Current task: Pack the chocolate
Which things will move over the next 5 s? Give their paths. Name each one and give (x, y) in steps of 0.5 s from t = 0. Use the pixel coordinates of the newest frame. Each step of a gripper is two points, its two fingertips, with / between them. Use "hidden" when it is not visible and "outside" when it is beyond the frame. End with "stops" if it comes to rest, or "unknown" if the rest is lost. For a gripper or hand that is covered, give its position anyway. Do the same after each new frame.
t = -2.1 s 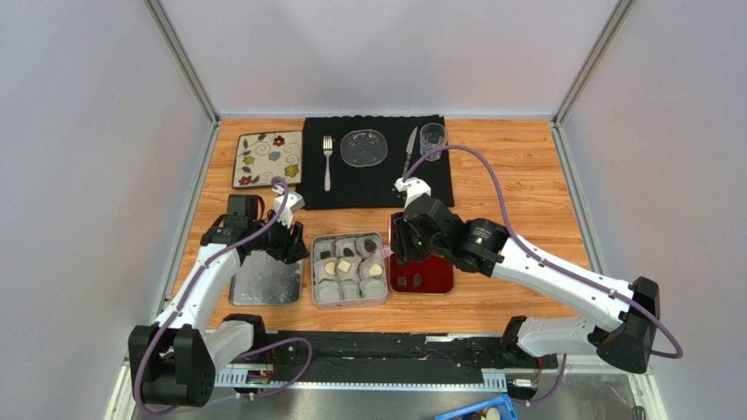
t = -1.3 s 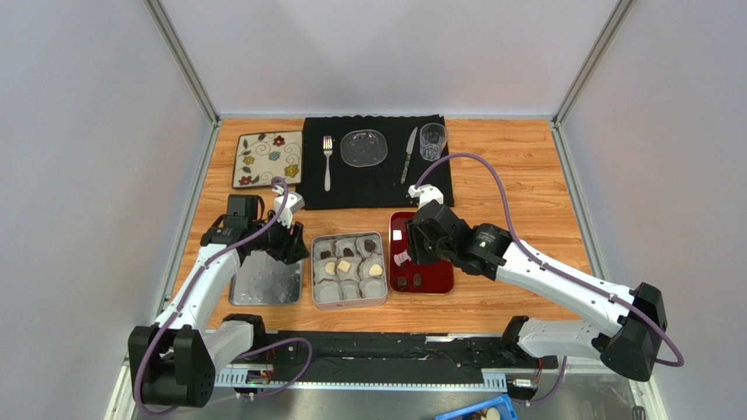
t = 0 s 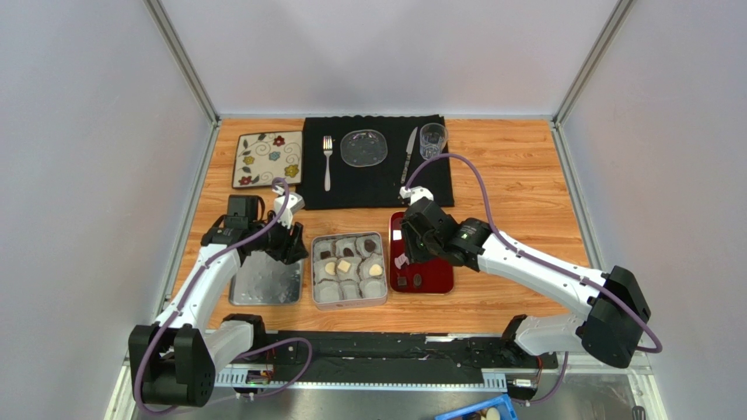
pink tongs: (417, 249) (396, 241) (362, 264) (346, 272) (345, 272) (370, 263) (414, 250) (421, 260) stops
round dark chocolate: (400, 262) (372, 251) (341, 282) (328, 291) stops
robot's right gripper: (407, 253)/(414, 250) (388, 241)/(394, 238) (352, 271)/(358, 266) (335, 279)/(341, 274) (333, 279)/(341, 272) (342, 269)/(347, 266) (402, 252)/(407, 250) (410, 266)/(419, 262) (407, 268)/(417, 263) stops

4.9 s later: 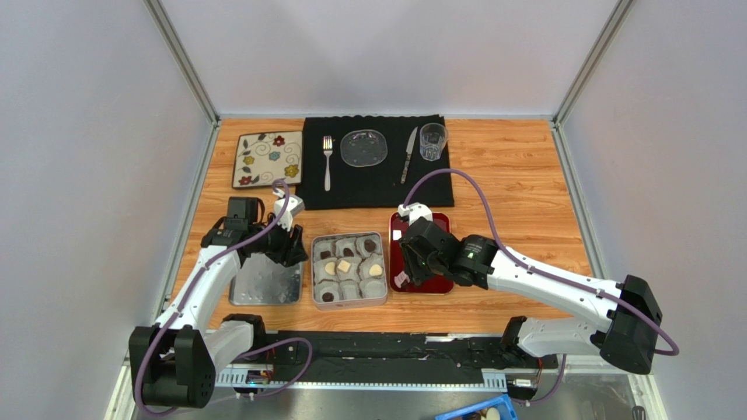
pink tongs: (417, 265) (408, 249) (385, 255) (370, 265) (368, 265) (373, 262) (418, 253) (436, 265) (433, 260) stops
square dark chocolate: (402, 281) (389, 264) (364, 272) (353, 284) (351, 287) (353, 294) stops
robot's right gripper: (406, 270)/(413, 267) (398, 244)/(405, 241) (372, 263)/(378, 259) (359, 270)/(365, 265) (356, 270)/(364, 265) (360, 267)/(366, 263) (410, 258)/(415, 256) (426, 270)/(438, 267) (421, 263)/(433, 260) stops

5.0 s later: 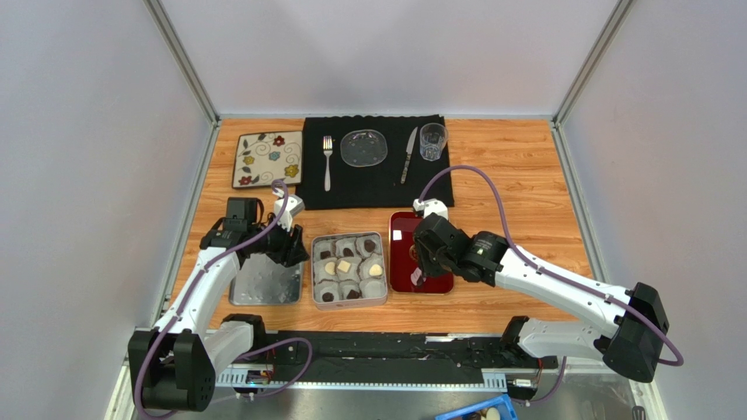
pink tongs: (430, 261) (410, 246) (395, 256) (390, 260) (388, 261) (388, 260) (411, 245) hidden hidden hidden (489, 254)
oval dark chocolate: (417, 280) (389, 260) (378, 275) (375, 281) (373, 284) stops
robot's right gripper: (421, 265)/(428, 263) (397, 248)/(405, 245) (382, 261)/(389, 257) (378, 268)/(385, 264) (376, 267)/(384, 263) (376, 268)/(385, 263) (391, 252)/(395, 250) (480, 217)/(485, 218) (478, 226)/(482, 227) (468, 239)/(487, 249) (474, 245)/(484, 250)

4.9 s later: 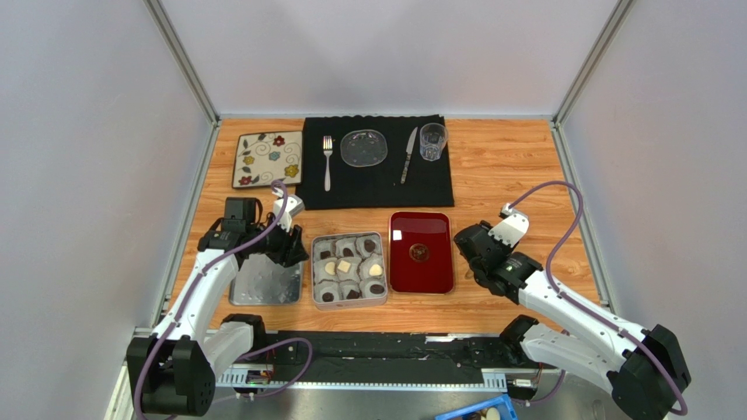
robot's left gripper: (299, 248)/(309, 256) (275, 242)/(287, 248) (273, 237)/(281, 247) (280, 240)/(285, 250) (281, 242)/(285, 251) (282, 244)/(283, 247) (281, 245)/(281, 245) (277, 238)/(277, 238) (275, 229)/(282, 247) stops
robot's right gripper: (472, 244)/(487, 252) (444, 234)/(446, 235) (433, 237)/(434, 237) (430, 238)/(431, 238) (430, 239)/(430, 239) (429, 239)/(429, 239) (428, 239)/(428, 239) (429, 243)/(429, 243) stops

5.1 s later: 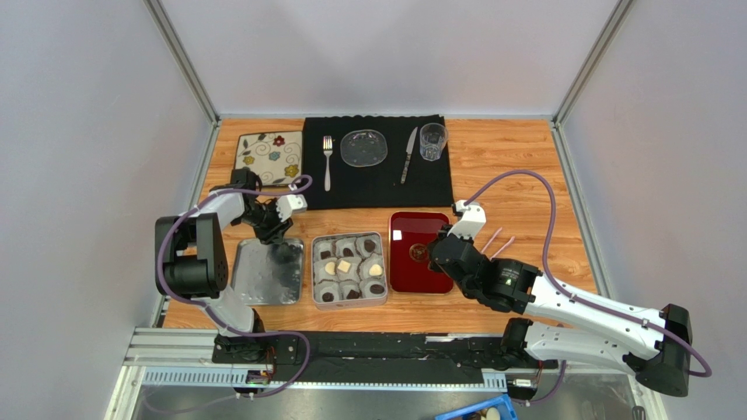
pink tin lid with rabbit picture: (267, 272) (274, 270) (266, 253) (256, 211) (240, 186) (231, 180) (234, 180) (240, 162) (277, 125) (369, 135) (389, 243)
robot's left gripper: (278, 232)/(282, 241) (278, 238)/(278, 238) (262, 222)/(262, 222) (239, 188)/(239, 188) (230, 171)/(230, 171) (232, 179)/(232, 179) (239, 182)/(239, 182) (247, 190)/(247, 190) (242, 185)/(251, 187) (238, 184)/(264, 213) (290, 243)/(307, 264)
robot's right gripper: (429, 245)/(429, 245) (429, 245)/(429, 245) (425, 246)/(425, 246) (383, 247)/(391, 247) (333, 227)/(341, 240) (302, 186)/(299, 209) (284, 167)/(278, 191) (265, 156)/(264, 161) (296, 115)/(295, 118) (385, 124)/(385, 126) (397, 237)/(399, 238)

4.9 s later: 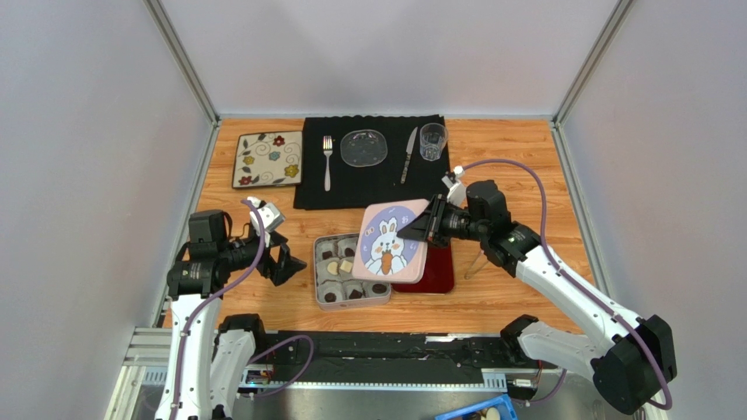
pink tin lid with rabbit picture: (391, 241) (375, 253) (359, 257) (353, 261) (356, 264) (369, 272) (360, 267) (356, 266) (351, 267) stops
robot's left gripper: (288, 241)/(306, 262) (291, 253)/(309, 267) (291, 248)/(309, 262) (290, 249)/(309, 263) (290, 248)/(308, 264) (290, 249)/(308, 264) (290, 249)/(308, 264) (291, 251)/(308, 266) (293, 251)/(310, 266) (295, 254)/(311, 267) (297, 259)/(312, 272)
robot's right gripper: (397, 234)/(399, 235) (380, 245)/(381, 246) (363, 248)/(364, 249) (359, 253)/(362, 255) (367, 262)/(374, 263) (383, 271)/(397, 269) (373, 264)/(387, 264) (370, 261)/(385, 262) (368, 261)/(384, 261) (365, 260)/(382, 258) (365, 257)/(381, 255)

